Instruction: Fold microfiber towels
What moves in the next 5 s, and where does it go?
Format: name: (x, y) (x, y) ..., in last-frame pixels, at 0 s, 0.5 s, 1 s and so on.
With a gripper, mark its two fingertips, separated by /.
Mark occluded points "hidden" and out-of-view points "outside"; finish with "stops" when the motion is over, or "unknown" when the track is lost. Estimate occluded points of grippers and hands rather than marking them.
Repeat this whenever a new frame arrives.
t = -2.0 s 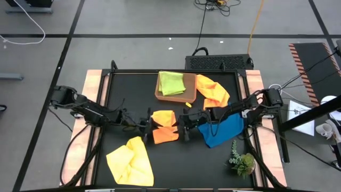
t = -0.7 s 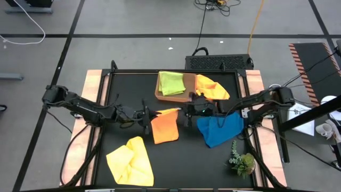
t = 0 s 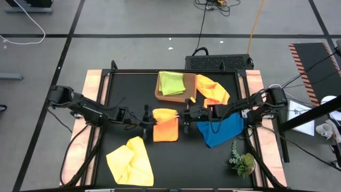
orange microfiber towel: (165, 125) (167, 129) (167, 133) (167, 134) (167, 134) (167, 134) (167, 133) (167, 132) (168, 131) (169, 125) (172, 114)
robot's left gripper: (159, 123)/(159, 124) (158, 133)/(158, 134) (155, 137)/(154, 138) (159, 124)/(158, 131) (161, 114)/(161, 120) (163, 111)/(163, 117) (170, 109)/(168, 117) (175, 114)/(172, 122) (171, 120)/(171, 121) (172, 114)/(172, 114) (172, 104)/(172, 104)
robot's right gripper: (175, 116)/(175, 116) (176, 135)/(176, 134) (178, 142)/(176, 135) (177, 126)/(179, 120) (176, 124)/(177, 120) (175, 123)/(175, 122) (175, 121)/(175, 120) (174, 122)/(174, 122) (175, 121)/(175, 121) (177, 117)/(178, 113) (185, 113)/(186, 105)

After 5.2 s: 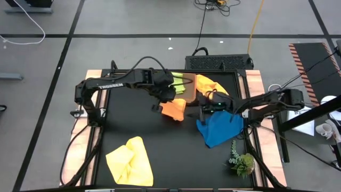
orange microfiber towel: (173, 109) (174, 106) (174, 102) (176, 94) (181, 82) (179, 83) (178, 86) (177, 88) (176, 87) stops
robot's left gripper: (172, 101)/(172, 101) (174, 97)/(174, 97) (173, 93)/(173, 93) (172, 84)/(172, 84) (174, 77)/(174, 78) (169, 80)/(169, 80) (165, 83)/(166, 84) (164, 85)/(166, 88) (163, 82)/(167, 86) (158, 78)/(161, 82) (164, 90)/(165, 93)
robot's right gripper: (186, 114)/(186, 106) (177, 113)/(177, 105) (178, 112)/(178, 105) (182, 100)/(182, 100) (191, 84)/(191, 84) (190, 84)/(191, 84) (187, 83)/(187, 83) (185, 84)/(185, 84) (185, 81)/(187, 77) (189, 77)/(191, 71) (179, 88)/(181, 83)

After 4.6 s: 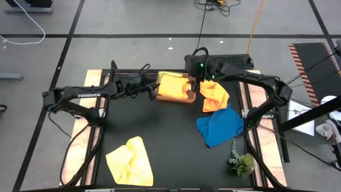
robot's left gripper: (157, 80)/(160, 84) (166, 90)/(167, 93) (163, 84)/(165, 86) (164, 84)/(165, 86) (163, 85)/(165, 88) (159, 86)/(160, 89) (141, 120)/(141, 123) (128, 138)/(129, 141) (129, 150)/(129, 153) (128, 153)/(130, 156) (131, 157)/(133, 160)
robot's right gripper: (186, 82)/(188, 76) (179, 87)/(180, 83) (187, 87)/(188, 84) (182, 84)/(183, 81) (189, 89)/(189, 87) (188, 85)/(189, 84) (171, 120)/(171, 118) (154, 136)/(153, 129) (150, 137)/(149, 130) (150, 143)/(149, 136) (152, 146)/(150, 139)

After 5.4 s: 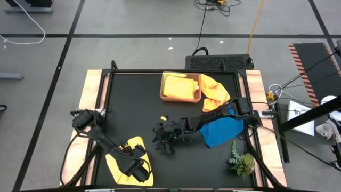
yellow microfiber towel: (132, 164) (131, 163) (132, 163) (136, 161) (139, 159) (140, 159) (144, 152) (156, 136) (168, 123) (168, 127) (168, 129)
robot's left gripper: (128, 151)/(131, 157) (123, 147)/(127, 154) (120, 148)/(120, 148) (133, 139)/(133, 139) (140, 137)/(140, 137) (142, 138)/(142, 138) (140, 139)/(140, 140) (145, 140)/(146, 144) (169, 145)/(170, 149) (164, 138)/(165, 141) (163, 127)/(165, 130)
robot's right gripper: (155, 150)/(152, 143) (155, 149)/(153, 142) (149, 144)/(147, 136) (148, 141)/(147, 134) (147, 142)/(146, 134) (147, 140)/(146, 133) (148, 130)/(148, 129) (167, 108)/(167, 108) (167, 106)/(167, 106) (169, 122)/(169, 122) (165, 128)/(165, 128)

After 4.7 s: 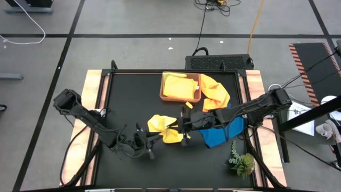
yellow microfiber towel: (167, 129) (168, 130) (168, 130) (168, 129) (168, 129) (168, 129) (168, 129) (168, 129) (168, 132) (164, 146) (164, 147)
robot's left gripper: (162, 133)/(163, 136) (164, 126)/(166, 129) (165, 123)/(166, 126) (164, 123)/(166, 126) (166, 124)/(166, 124) (164, 124)/(164, 124) (164, 124)/(164, 124) (164, 124)/(164, 124) (155, 126)/(155, 126) (140, 137)/(140, 137) (138, 132)/(138, 132)
robot's right gripper: (167, 126)/(167, 126) (165, 128)/(165, 128) (164, 125)/(164, 125) (164, 126)/(164, 126) (167, 128)/(167, 125) (174, 127)/(175, 121) (178, 129)/(179, 124) (178, 130)/(179, 127) (182, 125)/(182, 125) (189, 143)/(189, 143) (192, 139)/(192, 139)

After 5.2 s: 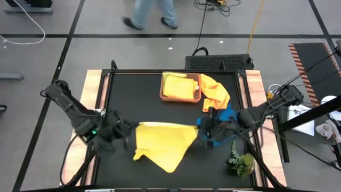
yellow microfiber towel: (165, 143) (164, 136) (163, 132) (161, 136) (160, 138) (161, 139) (162, 139) (164, 137) stops
robot's left gripper: (141, 123)/(141, 123) (148, 107)/(148, 107) (146, 109)/(146, 109) (142, 128)/(142, 128) (139, 136)/(139, 138) (144, 136)/(143, 142) (143, 137)/(143, 143) (154, 133)/(153, 139) (161, 125)/(161, 131) (176, 122)/(175, 131) (181, 116)/(180, 127)
robot's right gripper: (196, 128)/(196, 128) (199, 112)/(199, 112) (188, 123)/(188, 123) (179, 146)/(179, 146) (176, 160)/(176, 158) (179, 144)/(180, 140) (186, 136)/(187, 132) (186, 130)/(187, 126) (186, 125)/(188, 121) (186, 125)/(187, 122) (183, 125)/(183, 125)

